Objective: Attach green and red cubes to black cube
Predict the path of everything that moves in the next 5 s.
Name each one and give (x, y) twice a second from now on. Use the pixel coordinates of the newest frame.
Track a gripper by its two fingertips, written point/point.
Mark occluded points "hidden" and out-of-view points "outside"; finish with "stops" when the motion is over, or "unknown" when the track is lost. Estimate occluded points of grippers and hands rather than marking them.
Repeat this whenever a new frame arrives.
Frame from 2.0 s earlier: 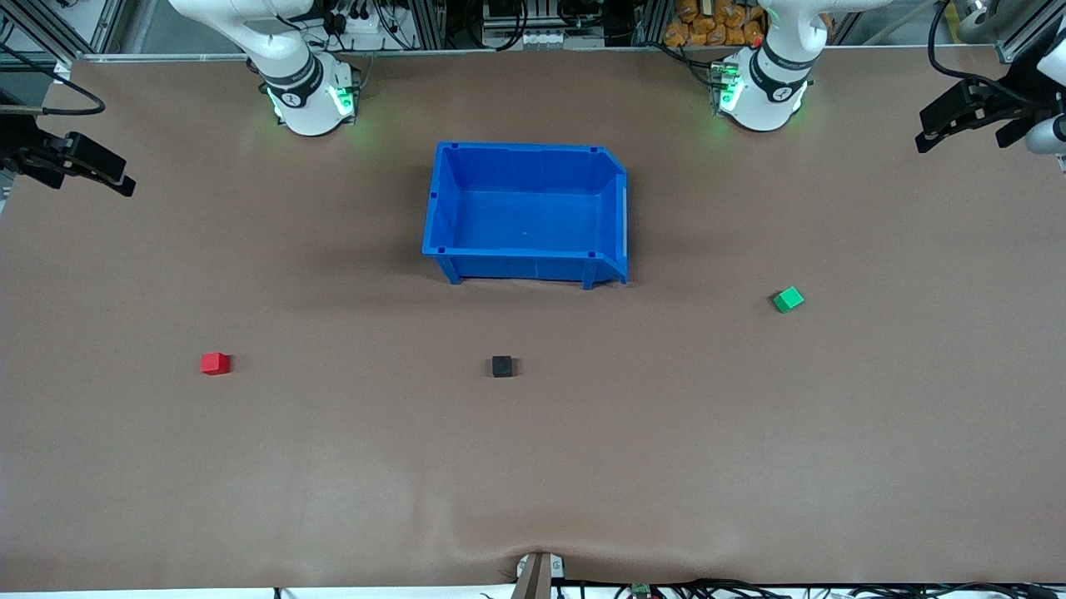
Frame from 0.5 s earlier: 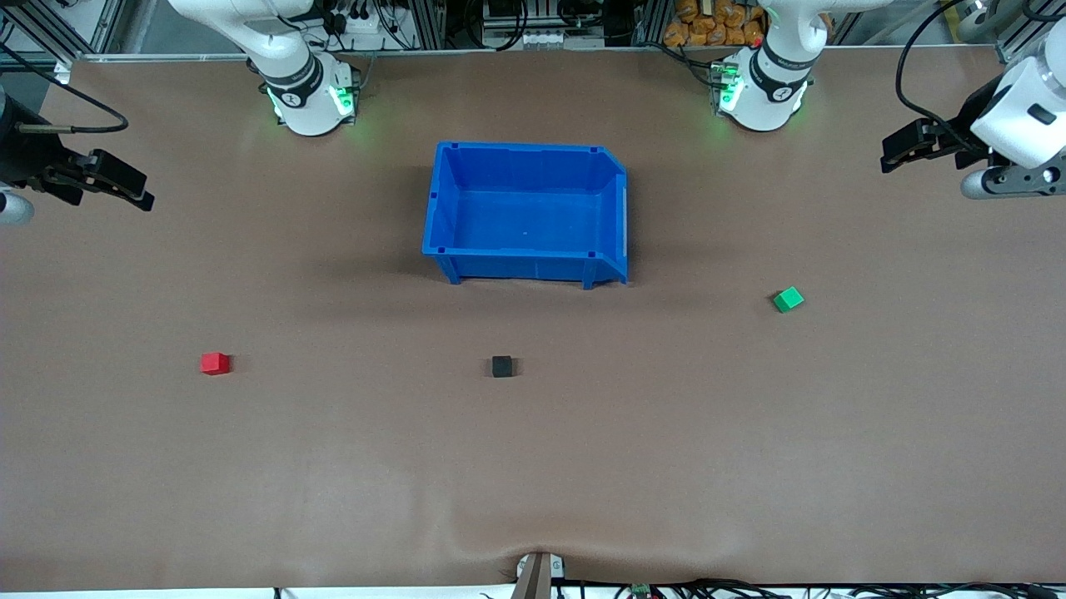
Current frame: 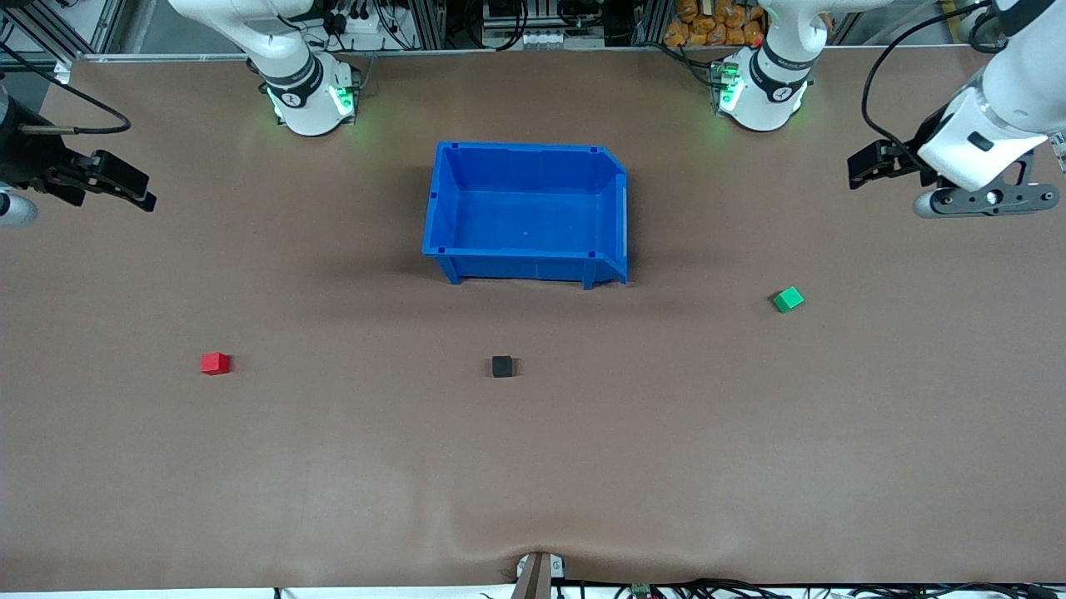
robot's left gripper: (858, 188)/(925, 184) (842, 200)/(906, 195) (842, 209)/(903, 202) (839, 218)/(897, 211) (827, 235)/(882, 228) (822, 248)/(873, 239) (818, 269)/(861, 249) (825, 288)/(861, 263) (820, 299)/(849, 268) (804, 311)/(832, 282) (792, 314)/(822, 291)
robot's right gripper: (86, 200)/(151, 205) (95, 202)/(160, 206) (97, 203)/(161, 206) (100, 203)/(164, 206) (100, 203)/(165, 206) (100, 203)/(165, 206) (107, 214)/(170, 218) (123, 267)/(181, 273) (153, 312)/(202, 314) (174, 341)/(222, 338) (181, 335)/(225, 333)

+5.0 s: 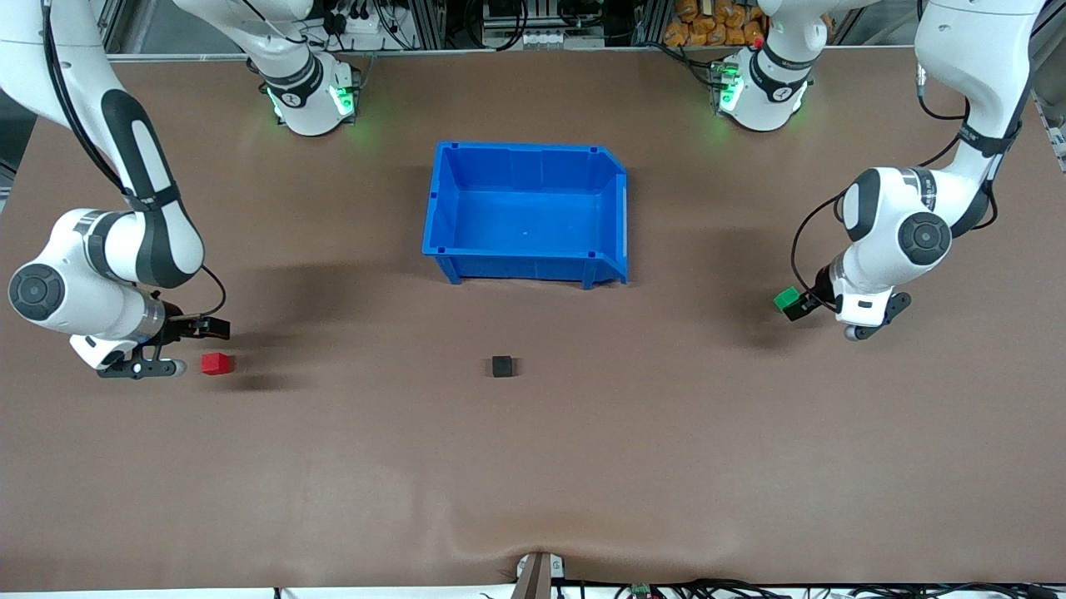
red cube: (215, 363) (215, 363) (215, 363) (215, 363) (215, 363) (215, 363) (215, 364) (210, 379) (213, 392) (303, 390) (365, 388)
green cube: (788, 299) (788, 299) (788, 299) (784, 304) (770, 321) (716, 341) (629, 359) (565, 356) (525, 355) (521, 360) (520, 364)
robot's left gripper: (792, 313)/(822, 290) (786, 316)/(813, 295) (785, 313)/(808, 297) (790, 314)/(803, 304) (776, 336)/(789, 324) (720, 350)/(730, 336) (632, 371)/(637, 353) (573, 366)/(574, 347) (533, 361)/(533, 343) (529, 368)/(529, 351) (528, 373)/(527, 355)
robot's right gripper: (180, 335)/(225, 334) (179, 337)/(222, 338) (189, 339)/(232, 339) (200, 353)/(243, 347) (190, 370)/(234, 360) (196, 362)/(238, 353) (209, 360)/(227, 355) (200, 376)/(218, 368) (202, 393)/(218, 379) (311, 394)/(322, 376) (380, 389)/(384, 370)

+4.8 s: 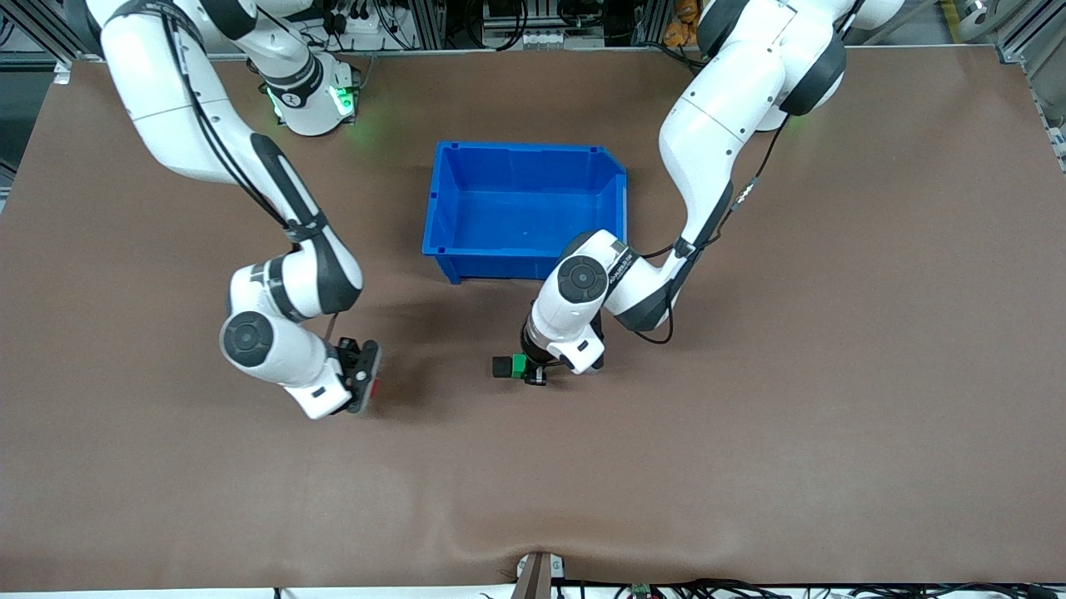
red cube: (365, 388) hidden hidden hidden hidden hidden hidden hidden (483, 369) stops
robot's left gripper: (528, 372)/(527, 355) (529, 373)/(529, 355) (528, 373)/(528, 356) (527, 373)/(527, 355) (527, 372)/(528, 347) (543, 390)/(543, 345) (588, 392)/(593, 341) (652, 358)/(671, 304) (735, 305)/(777, 263) (780, 276)/(831, 242) (841, 257)/(906, 236)
robot's right gripper: (355, 393)/(360, 374) (412, 383)/(415, 365) (429, 376)/(432, 358) (447, 375)/(450, 357) (454, 379)/(457, 360) (468, 379)/(470, 361) (474, 383)/(478, 357) (449, 411)/(459, 368) (308, 462)/(337, 415) (200, 445)/(244, 399) (137, 365)/(196, 334)

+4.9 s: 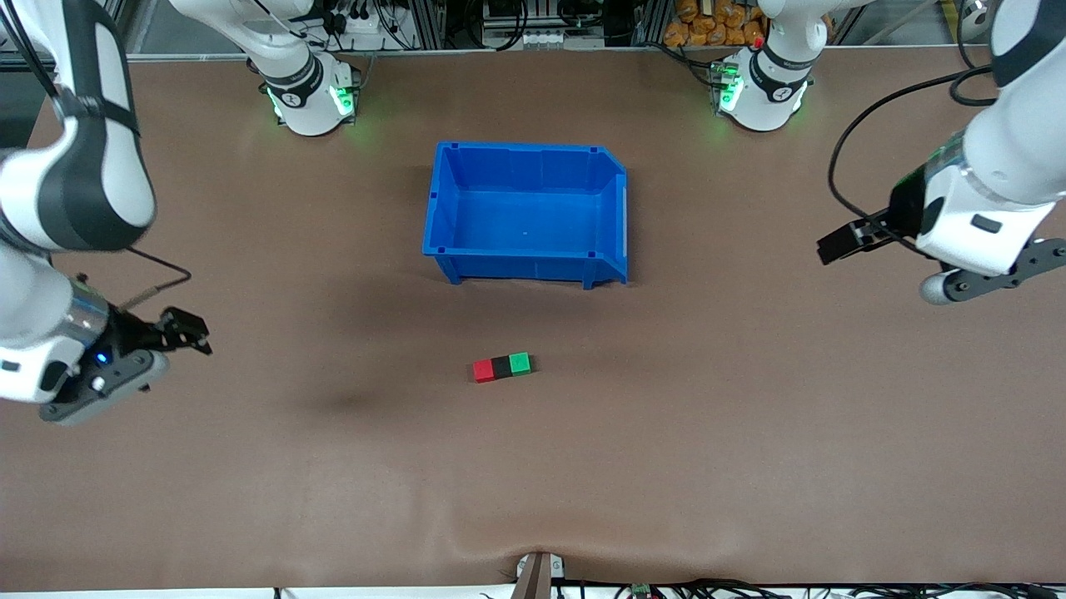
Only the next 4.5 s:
robot's left gripper: (830, 260)/(894, 236) (869, 239)/(942, 225) (904, 195)/(978, 182) (928, 159)/(1001, 143) (917, 160)/(987, 145) (912, 161)/(985, 153) (913, 162)/(985, 154) (915, 162)/(988, 154) (913, 162)/(986, 154) (922, 161)/(996, 153)
robot's right gripper: (149, 384)/(206, 351) (81, 286)/(145, 265) (62, 228)/(127, 221) (60, 206)/(122, 210) (68, 194)/(133, 198) stops

